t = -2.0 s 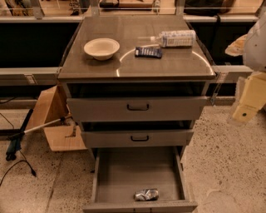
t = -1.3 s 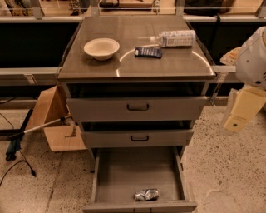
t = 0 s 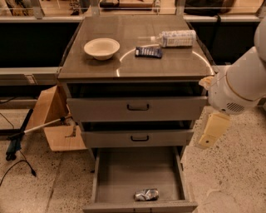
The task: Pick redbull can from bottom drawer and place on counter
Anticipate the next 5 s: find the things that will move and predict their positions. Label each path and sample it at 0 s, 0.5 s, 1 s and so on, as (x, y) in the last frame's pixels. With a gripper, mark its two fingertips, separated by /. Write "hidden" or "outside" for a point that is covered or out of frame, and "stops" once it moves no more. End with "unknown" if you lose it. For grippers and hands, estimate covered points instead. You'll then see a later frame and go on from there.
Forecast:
robot gripper with yellow fingers: (200, 82)/(201, 146) (192, 87)/(197, 149) (183, 92)/(192, 151) (177, 98)/(188, 154) (176, 104)/(182, 158) (175, 110)/(177, 163) (174, 114)/(175, 166) (173, 117)/(173, 168) (172, 121)/(172, 170) (173, 130)/(174, 176) (172, 138)/(173, 182)

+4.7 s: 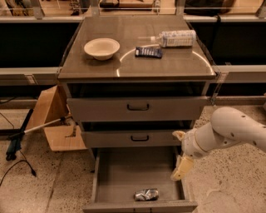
robot gripper with yellow fingers: (173, 134)/(174, 178) (172, 140)/(173, 183) (169, 144)/(169, 185) (165, 145)/(164, 184) (161, 147)/(158, 183) (161, 147)/(157, 183) (161, 147)/(154, 182) (161, 148)/(154, 183) (161, 150)/(153, 185) (160, 153)/(152, 188) (159, 157)/(152, 190)

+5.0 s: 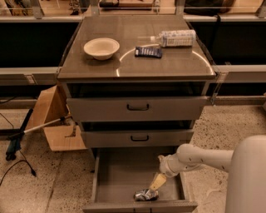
robot gripper with yellow fingers: (159, 157)/(152, 190) (159, 161)/(150, 193) (157, 163)/(148, 194) (155, 164)/(147, 195) (152, 165)/(146, 196) (149, 165)/(145, 196) (149, 166)/(145, 197) (149, 169)/(144, 199) (149, 171)/(144, 201) (149, 172)/(144, 202) (150, 174)/(144, 204)

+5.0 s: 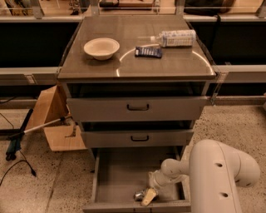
crumpled silver Red Bull can: (147, 195) (147, 195) (147, 195) (147, 195) (147, 195) (147, 195) (147, 195) (150, 186) (150, 187) (150, 188) (151, 184)
robot gripper with yellow fingers: (150, 174)/(144, 204) (150, 170)/(144, 200) (150, 172)/(144, 201) (151, 170)/(145, 198) (151, 171)/(146, 198) (151, 171)/(146, 199) (151, 172)/(146, 198) (147, 177)/(145, 190) (146, 181)/(146, 192) (146, 182)/(146, 193) (146, 178)/(146, 188)

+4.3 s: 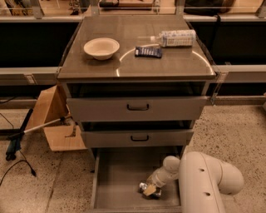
crumpled silver Red Bull can: (150, 190) (151, 185) (151, 181) (151, 177) (152, 177) (152, 177) (151, 173) (150, 169) (149, 162) (148, 152) (145, 141)
robot gripper with yellow fingers: (146, 183)/(145, 194) (146, 179)/(146, 190) (147, 175)/(146, 186) (147, 171)/(146, 182) (147, 170)/(146, 182) (146, 169)/(146, 182) (145, 165)/(145, 179) (144, 161)/(143, 175) (143, 153)/(142, 168) (141, 143)/(141, 159) (138, 131)/(138, 148)

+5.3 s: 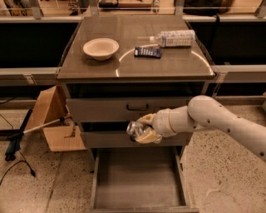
crumpled silver Red Bull can: (144, 133) (144, 124) (143, 116) (143, 107) (143, 94) (141, 82) (140, 72) (139, 63) (141, 59) (143, 56) (143, 57)
robot gripper with yellow fingers: (137, 122)/(137, 140) (136, 113)/(136, 132) (135, 105)/(136, 124) (134, 96)/(135, 116) (133, 82)/(134, 103) (131, 69)/(132, 92) (130, 58)/(131, 82) (129, 50)/(132, 74) (131, 47)/(133, 68) (134, 45)/(135, 64) (134, 46)/(136, 65)

